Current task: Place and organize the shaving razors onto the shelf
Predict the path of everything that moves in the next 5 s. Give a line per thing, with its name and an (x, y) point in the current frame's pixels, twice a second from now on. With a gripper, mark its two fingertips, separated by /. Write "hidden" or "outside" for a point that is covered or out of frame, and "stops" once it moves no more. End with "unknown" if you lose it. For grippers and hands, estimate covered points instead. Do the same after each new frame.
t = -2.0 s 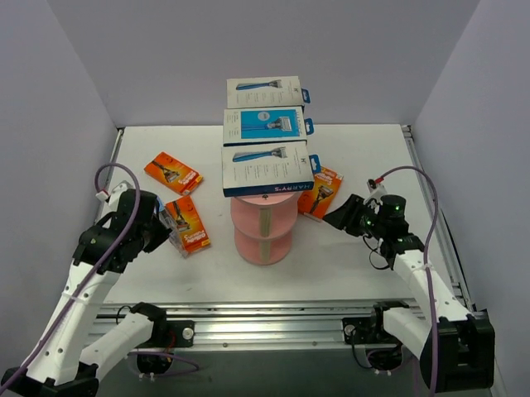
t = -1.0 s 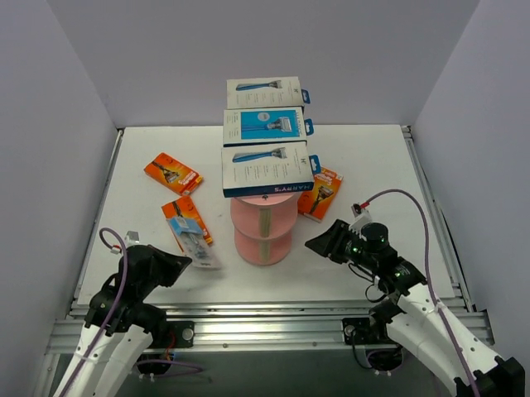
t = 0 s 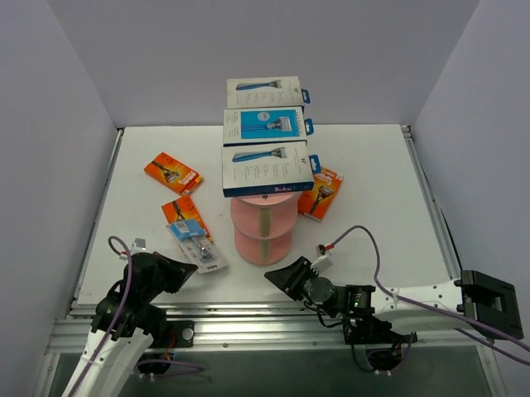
clear Gillette razor blister pack: (197, 246) (198, 248) (200, 251) (202, 253) (203, 255) (204, 257) stops
robot's left gripper: (195, 266)/(195, 266) (197, 270)/(197, 270) (200, 273)/(200, 273) (203, 276)/(203, 276) (205, 279)/(205, 279) (206, 282)/(206, 282) (208, 285)/(208, 285) stops
robot's right gripper: (265, 274)/(271, 278) (248, 276)/(252, 281) (234, 277)/(238, 282) (227, 282)/(232, 288) (225, 283)/(230, 288) (226, 284)/(229, 288) (225, 284)/(229, 289) (219, 280)/(223, 284) (222, 276)/(226, 280) (224, 273)/(227, 276) (225, 273)/(226, 275)

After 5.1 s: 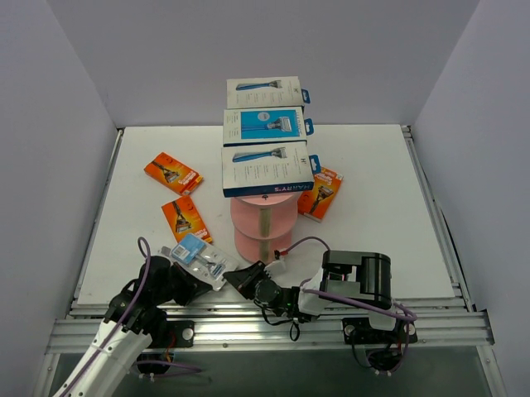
clear Gillette razor blister pack: (204, 261) (203, 259) (203, 260) (207, 267) (216, 279) (247, 269) (267, 269) (302, 261) (325, 242) (343, 226) (358, 226)
robot's left gripper: (211, 287)/(211, 287) (209, 290)/(213, 285) (203, 274)/(210, 266) (182, 261)/(200, 247) (174, 245)/(199, 232) (170, 226)/(177, 221) (161, 223)/(182, 212) (162, 221)/(183, 210) (165, 220)/(188, 209) (167, 220)/(190, 209) (171, 220)/(193, 209)
robot's right gripper: (224, 273)/(226, 274) (223, 270)/(224, 271) (222, 270)/(223, 272) (220, 266)/(221, 268) (237, 279)/(239, 280) (265, 260)/(266, 261) (283, 267)/(285, 267) (321, 257)/(324, 257) (346, 237)/(348, 237) (346, 222)/(349, 223) (361, 202)/(365, 203)

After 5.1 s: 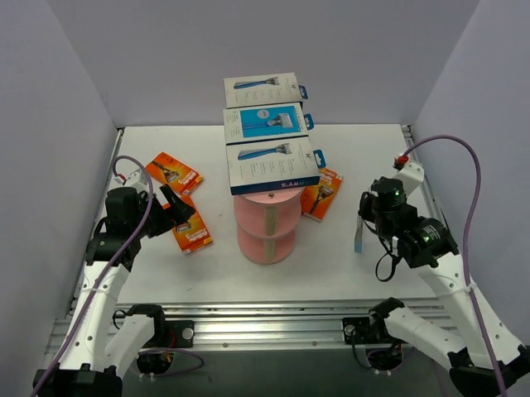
clear Gillette razor blister pack: (360, 226) (349, 210) (355, 212) (346, 201) (337, 190) (332, 186) (332, 190) (337, 224) (354, 242) (354, 246) (352, 250)
robot's left gripper: (171, 220)/(193, 209) (177, 217)/(186, 212) (181, 215)/(181, 215) (180, 216)/(180, 216) (179, 215)/(179, 215) (175, 217)/(181, 214) stops
robot's right gripper: (364, 200)/(368, 201) (359, 188)/(362, 189) (364, 191)/(366, 192) (357, 173)/(359, 174) (352, 161)/(353, 163) (350, 164)/(350, 165) (348, 170)/(348, 171) (345, 199)/(346, 201) (354, 217)/(356, 218) (358, 219)/(363, 221) (357, 221)/(362, 223)

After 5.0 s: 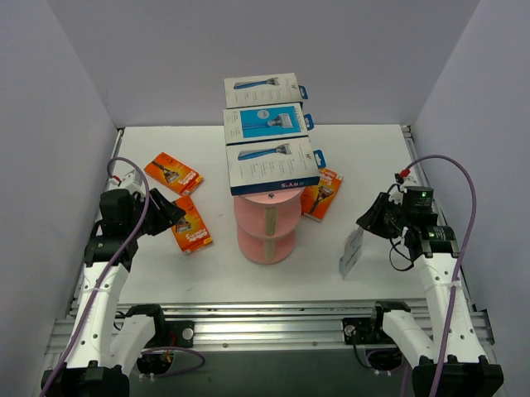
clear Gillette razor blister pack: (352, 250) (359, 257) (337, 227) (325, 206) (319, 186) (310, 197) (305, 204) (297, 206) stops
robot's right gripper: (358, 221)/(363, 223) (356, 229)/(359, 230) (349, 209)/(351, 211) (343, 190)/(345, 191) (345, 166)/(346, 167) (338, 184)/(339, 186) (337, 190)/(338, 192) (332, 196)/(334, 198) stops

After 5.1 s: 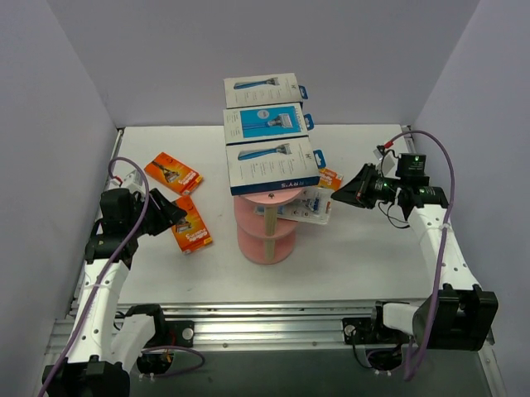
clear Gillette razor blister pack: (294, 203) (295, 202) (296, 201) (297, 200) (297, 201) (297, 201) (299, 204) (322, 221) (330, 232) stops
robot's left gripper: (175, 217)/(185, 211) (175, 217)/(185, 211) (175, 217)/(185, 211) (174, 216)/(184, 210) (174, 216)/(184, 210) (174, 216)/(184, 210) (186, 207)/(194, 203) (209, 207)/(217, 205) (196, 206)/(212, 202) (191, 212)/(210, 209) (187, 211)/(208, 208)
robot's right gripper: (332, 195)/(334, 196) (332, 194)/(333, 196) (333, 189)/(334, 190) (333, 189)/(334, 190) (332, 190)/(334, 191) (333, 190)/(335, 192) (332, 192)/(335, 195) (331, 190)/(336, 194) (344, 203)/(356, 212) (359, 218)/(370, 231) (361, 228)/(371, 242)

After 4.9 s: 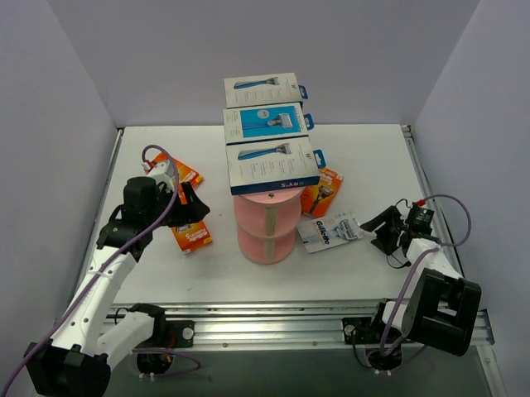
clear Gillette razor blister pack: (330, 232) (330, 232) (330, 227) (330, 221) (330, 215) (326, 228) (318, 236) (312, 240) (311, 237) stops
robot's left gripper: (187, 211)/(208, 209) (186, 212)/(207, 208) (184, 211)/(206, 208) (183, 211)/(205, 207) (180, 209)/(202, 209) (199, 216)/(219, 226) (218, 229)/(236, 247) (245, 247)/(259, 270) (267, 254)/(280, 277) (284, 259)/(296, 281) (287, 255)/(296, 269)
robot's right gripper: (362, 226)/(372, 240) (359, 224)/(367, 237) (358, 233)/(360, 237) (362, 224)/(363, 227) (364, 218)/(365, 220) (362, 229)/(363, 231) (355, 225)/(357, 227) (347, 231)/(349, 233) (345, 229)/(347, 231) stops

